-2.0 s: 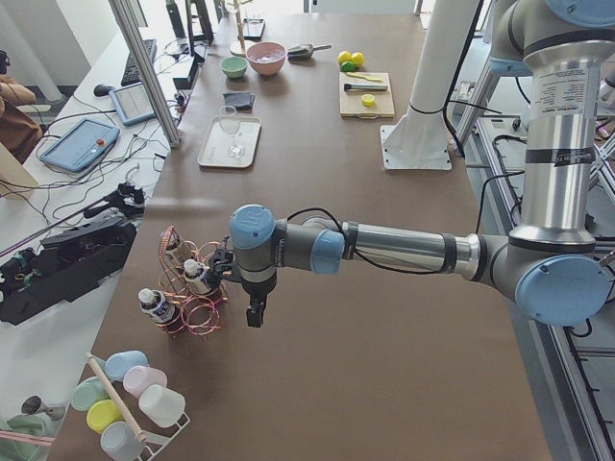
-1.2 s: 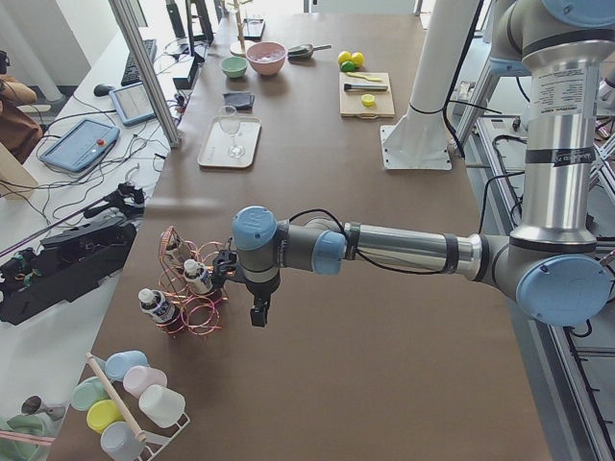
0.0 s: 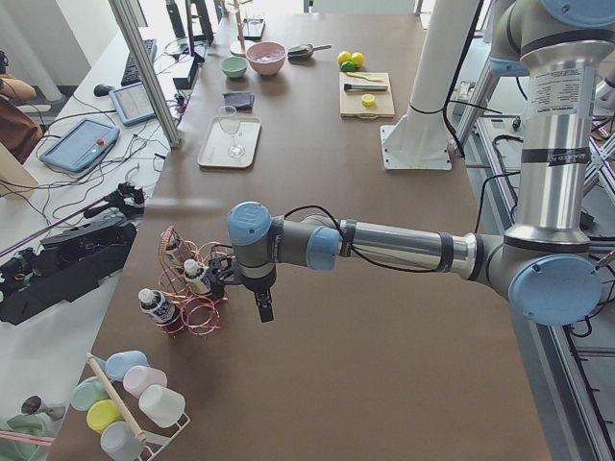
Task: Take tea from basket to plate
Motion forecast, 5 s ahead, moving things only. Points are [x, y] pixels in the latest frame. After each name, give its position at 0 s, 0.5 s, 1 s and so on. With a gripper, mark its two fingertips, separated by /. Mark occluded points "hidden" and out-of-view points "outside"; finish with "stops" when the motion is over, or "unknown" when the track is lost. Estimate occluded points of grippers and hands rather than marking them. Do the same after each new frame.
copper wire basket: [193, 285] [193, 285] [193, 285] [193, 285] [193, 285] [193, 285] [193, 285] [193, 285] [196, 284] [226, 252] [267, 207]
tea bottle with white cap: [178, 254] hidden hidden hidden [178, 254] [178, 254] [178, 254] [178, 254] [182, 253] [211, 224] [250, 183]
tea bottle with white cap: [160, 309] [160, 309] [160, 309] [160, 309] [160, 309] [160, 309] [160, 309] [161, 309] [164, 307] [198, 274] [245, 228]
tea bottle with white cap: [202, 280] [202, 280] [202, 280] [202, 280] [202, 280] [202, 280] [202, 280] [202, 280] [205, 278] [235, 247] [277, 203]
robot's left gripper: [267, 318]/[261, 286] [264, 307]/[238, 284] [222, 284]/[185, 275] [194, 266]/[154, 265] [192, 252]/[155, 251] [192, 245]/[157, 243] [191, 248]/[159, 246] [190, 250]/[162, 248] [181, 249]/[172, 248] [200, 216]/[192, 215] [256, 161]/[248, 161]
robot's right gripper: [309, 8]/[308, 3] [306, 20]/[300, 17] [299, 36]/[290, 34] [300, 42]/[288, 42] [294, 45]/[280, 46] [291, 49]/[273, 49] [292, 57]/[273, 57] [288, 61]/[271, 60] [295, 63]/[276, 64] [308, 66]/[287, 67] [312, 64]/[290, 66]

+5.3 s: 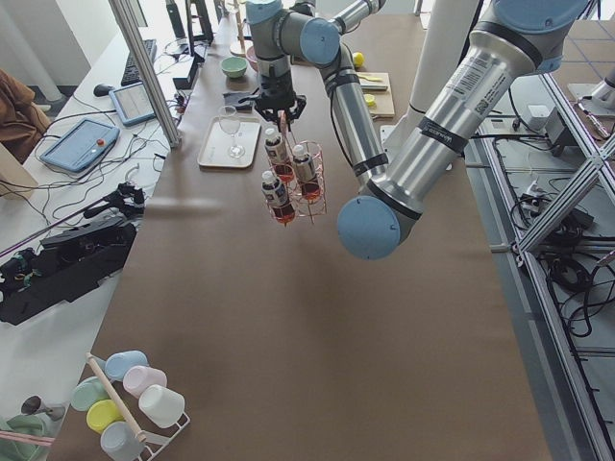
copper wire basket: [295, 177] [306, 156] [317, 136] [327, 117] [326, 122] [325, 126] [325, 130] stops
tea bottle with white cap: [278, 155] [290, 134] [303, 114] [314, 95] [314, 100] [313, 105] [313, 110] [315, 110] stops
tea bottle with white cap: [277, 197] [289, 174] [302, 151] [313, 129] [314, 133] [314, 137] [314, 140] stops
tea bottle with white cap: [306, 173] [317, 152] [328, 131] [338, 112] [337, 116] [336, 121] [335, 125] [337, 126] stops
robot's left gripper: [288, 132]/[280, 133] [321, 96]/[315, 97] [335, 74]/[328, 75] [337, 72]/[330, 73] [332, 83]/[326, 84] [334, 87]/[328, 88] [337, 90]/[331, 91] [333, 89]/[327, 90] stops
robot's right gripper: [313, 62]/[291, 63] [313, 57]/[292, 59] [312, 54]/[291, 55] [312, 53]/[291, 54] [312, 52]/[290, 53] [311, 53]/[290, 54] [314, 53]/[292, 54] [315, 54]/[293, 55] [316, 58]/[294, 59] [322, 67]/[300, 69] [327, 74]/[305, 76]

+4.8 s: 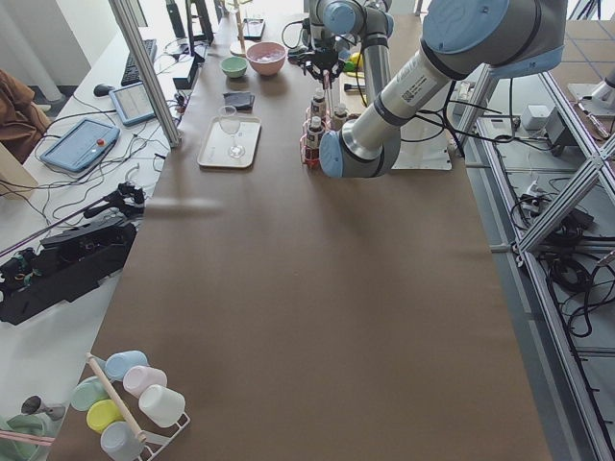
tea bottle with white cap: [319, 110] [319, 110] [319, 110] [319, 110] [319, 110] [319, 110] [317, 108] [317, 103] [314, 96] [300, 87] [286, 78]
robot's right gripper: [326, 72]/[304, 74] [330, 80]/[307, 81] [334, 89]/[312, 88] [331, 93]/[311, 92] [326, 95]/[314, 94] [324, 95]/[314, 93] [321, 94]/[313, 93] [319, 87]/[311, 85] [322, 74]/[314, 73] [315, 59]/[307, 57] [296, 48]/[287, 46]

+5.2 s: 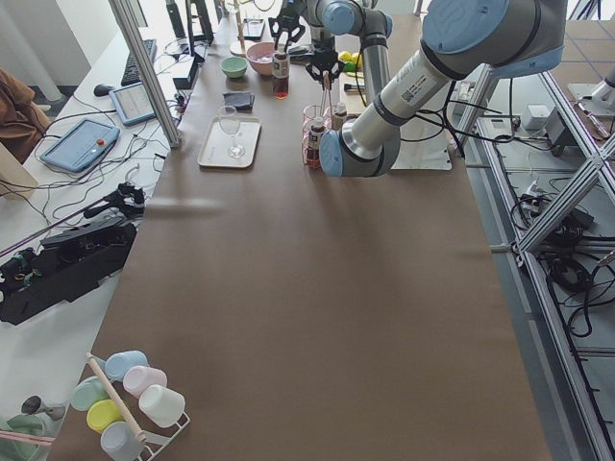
copper wire basket: [326, 132] [322, 127] [316, 126] [288, 149] [268, 196] [242, 237] [216, 260] [204, 273] [192, 287] [200, 284] [201, 283]
tea bottle with white cap: [281, 74] [261, 83] [242, 92] [233, 98] hidden hidden hidden hidden [237, 115] [237, 115] hidden
tea bottle with white cap: [315, 142] [311, 136] [303, 135] [272, 161] [246, 212] [216, 257] [190, 282] [180, 298] [169, 315] [175, 306] [173, 306]
tea bottle with white cap: [339, 127] [337, 121] [332, 118] [304, 140] [284, 190] [259, 234] [232, 256] [220, 268] [207, 280] [210, 275] [210, 276]
robot's left gripper: [329, 91]/[324, 91] [331, 92]/[325, 92] [321, 82]/[315, 83] [291, 98]/[284, 98] [262, 150]/[255, 150] [233, 199]/[225, 198] [198, 241]/[190, 240] [176, 261]/[167, 261] [174, 263]/[166, 263] [179, 264]/[167, 264] [193, 253]/[158, 253]
robot's right gripper: [283, 51]/[275, 49] [257, 64]/[249, 61] [239, 71]/[232, 68] [228, 75]/[222, 72] [231, 85]/[225, 82] [235, 90]/[229, 87] [236, 91]/[230, 88] [242, 91]/[227, 84] [246, 83]/[228, 75] [259, 53]/[240, 51] [278, 32]/[263, 36]

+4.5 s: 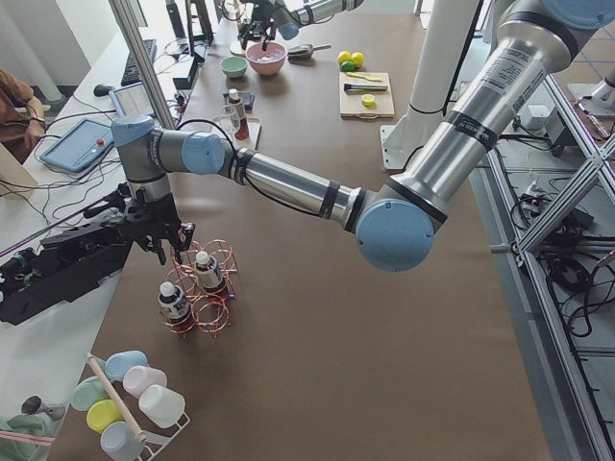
robot's left gripper: [180, 264]/[167, 264] [194, 251]/[158, 251] [231, 244]/[193, 241] [285, 277]/[250, 264] [324, 332]/[297, 304] [316, 346]/[299, 313] [310, 339]/[298, 305] [309, 334]/[301, 300] [306, 337]/[307, 302] [305, 342]/[304, 306] [308, 345]/[307, 308]
robot's right gripper: [261, 51]/[242, 49] [279, 32]/[265, 36] [290, 36]/[279, 39] [298, 33]/[290, 36] [297, 37]/[295, 39] [291, 36]/[290, 35] [287, 23]/[286, 18] [298, 16]/[299, 8] [298, 16]/[299, 7] [297, 15]/[298, 6] [293, 14]/[295, 6]

